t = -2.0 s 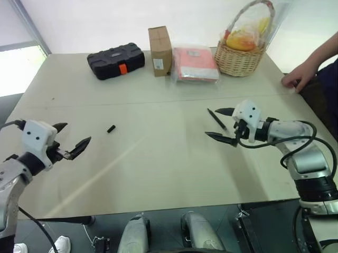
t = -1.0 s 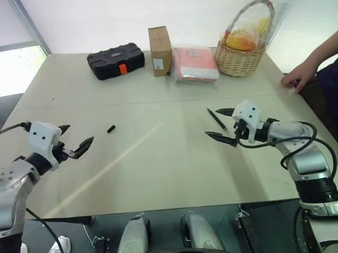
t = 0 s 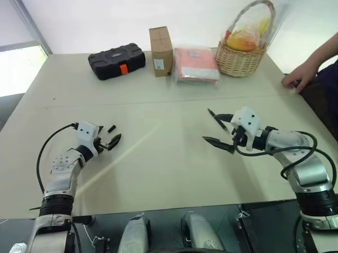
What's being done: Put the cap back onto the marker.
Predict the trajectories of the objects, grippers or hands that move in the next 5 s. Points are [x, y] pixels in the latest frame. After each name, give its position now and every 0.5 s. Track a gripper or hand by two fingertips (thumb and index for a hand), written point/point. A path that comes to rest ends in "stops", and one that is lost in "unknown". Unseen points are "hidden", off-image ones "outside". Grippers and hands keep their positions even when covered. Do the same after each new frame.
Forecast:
small black marker cap: [111, 129] [111, 129] [112, 128] [121, 122] [115, 126] [116, 126] [120, 127] [134, 130] [146, 131] [148, 129] [149, 132]
black marker: [218, 120] [218, 120] [218, 120] [218, 120] [218, 120] [218, 120] [218, 120] [209, 125] [195, 128] [192, 124] [188, 128]
left robot gripper: [104, 126]/[121, 133] [106, 123]/[121, 129] [112, 125]/[115, 127] [122, 120]/[124, 124] [116, 124]/[118, 126] [117, 123]/[120, 126] [121, 125]/[124, 128] [135, 127]/[136, 131] [147, 128]/[148, 132] [149, 125]/[151, 130] [151, 130]/[152, 134]
right robot gripper: [213, 116]/[202, 137] [216, 115]/[204, 136] [217, 115]/[204, 135] [226, 104]/[211, 115] [219, 118]/[204, 124] [219, 119]/[209, 123] [218, 120]/[215, 122] [212, 123]/[211, 128] [197, 125]/[196, 130] [194, 122]/[193, 126] [190, 125]/[189, 130]
human hand: [297, 93]/[292, 87] [298, 94]/[293, 89] [298, 94]/[293, 89] [296, 92]/[290, 87] [297, 93]/[292, 87] [296, 92]/[290, 87] [294, 91]/[288, 86] [292, 86]/[286, 84] [281, 74]/[275, 74] [273, 73]/[269, 69] [273, 73]/[268, 69]

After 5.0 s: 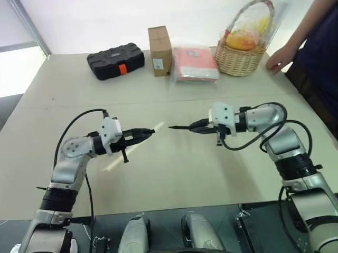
small black marker cap: [149, 132] [140, 134] [143, 134] [142, 136] [144, 136] [146, 137] [147, 138] [149, 141] stops
black marker: [188, 128] [176, 130] [176, 131] [175, 132] [174, 133] [172, 134] [170, 136] [168, 139] stops
left robot gripper: [151, 130]/[152, 134] [142, 132]/[143, 137] [145, 132]/[146, 137] [144, 134]/[145, 138] [145, 134]/[146, 138] [148, 135]/[149, 139] [149, 136]/[149, 140] [151, 139]/[152, 143] [151, 141]/[152, 146] [152, 140]/[152, 145] [153, 139]/[153, 143]
right robot gripper: [190, 125]/[189, 130] [178, 127]/[178, 132] [179, 128]/[179, 133] [178, 129]/[178, 134] [177, 130]/[177, 135] [176, 131]/[176, 137] [174, 133]/[174, 138] [172, 137]/[172, 141] stops

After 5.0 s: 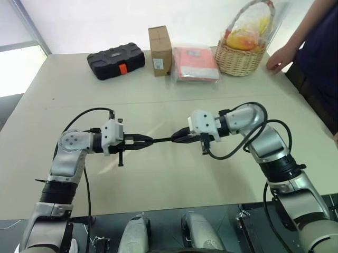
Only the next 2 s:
small black marker cap: [149, 141] [145, 148] [180, 138] [219, 128] [250, 122]
black marker: [167, 140] [161, 145] [192, 139] [227, 134] [254, 130]
left robot gripper: [153, 139]/[153, 143] [160, 128]/[162, 150] [153, 124]/[158, 151] [148, 121]/[156, 147] [145, 119]/[155, 144]
right robot gripper: [171, 137]/[172, 141] [165, 142]/[166, 147] [196, 136]/[195, 140] [229, 131]/[227, 134] [256, 127]/[252, 130]

